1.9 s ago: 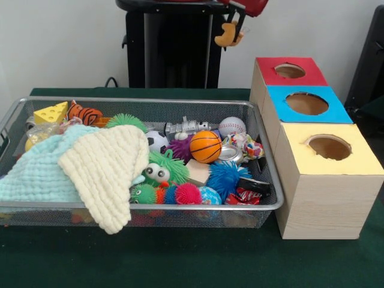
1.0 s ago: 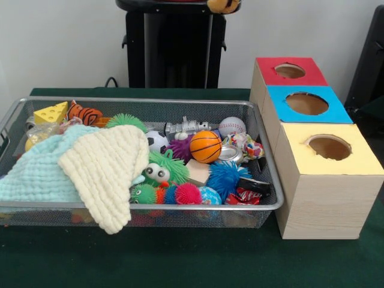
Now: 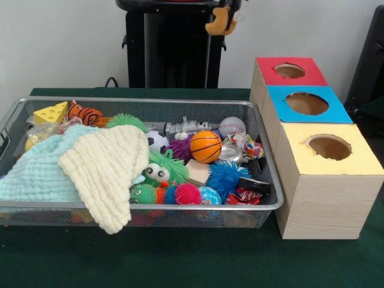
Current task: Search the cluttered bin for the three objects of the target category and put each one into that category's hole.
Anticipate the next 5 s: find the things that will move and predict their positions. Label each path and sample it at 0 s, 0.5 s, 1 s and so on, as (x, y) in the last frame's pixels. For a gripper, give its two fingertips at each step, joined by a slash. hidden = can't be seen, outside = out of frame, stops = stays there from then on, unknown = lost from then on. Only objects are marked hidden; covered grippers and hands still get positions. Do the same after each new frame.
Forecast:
small tan plush animal: (221, 23) (229, 37) (229, 46) (227, 31) (226, 11) (227, 3) (229, 1) (233, 0) (235, 0) (236, 0) (238, 4)
gripper: (220, 28)/(220, 28) (228, 45)/(228, 45) (228, 54)/(228, 54) (225, 36)/(225, 36) (224, 14)/(224, 14) (225, 6)/(225, 6) (228, 4)/(228, 4) outside outside outside (234, 5)/(234, 5)

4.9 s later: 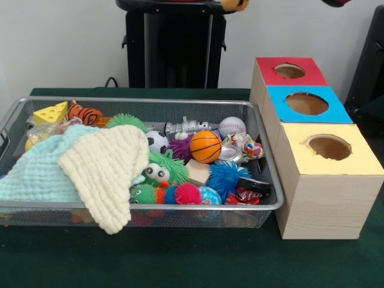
small tan plush animal: (236, 0) (245, 18) (260, 38) (268, 58) (267, 67) (267, 48) (263, 24) (257, 14) (251, 7) (251, 9) (245, 21)
gripper: (234, 4)/(234, 3) (243, 22)/(243, 22) (260, 43)/(260, 43) (270, 65)/(270, 65) (268, 74)/(268, 74) (267, 51)/(266, 51) (263, 27)/(263, 27) (255, 18)/(255, 18) (249, 10)/(249, 10) (251, 11)/(251, 11) (242, 27)/(242, 27)

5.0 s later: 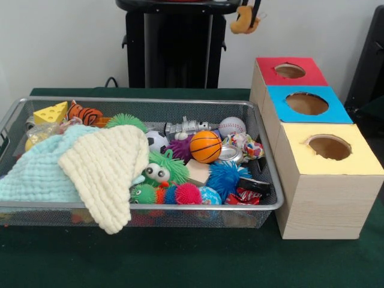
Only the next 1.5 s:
small tan plush animal: (245, 21) (233, 21) (246, 17) (257, 14)
gripper: (242, 27)/(242, 27) (233, 25)/(233, 25) (245, 16)/(245, 16) (260, 23)/(260, 23)

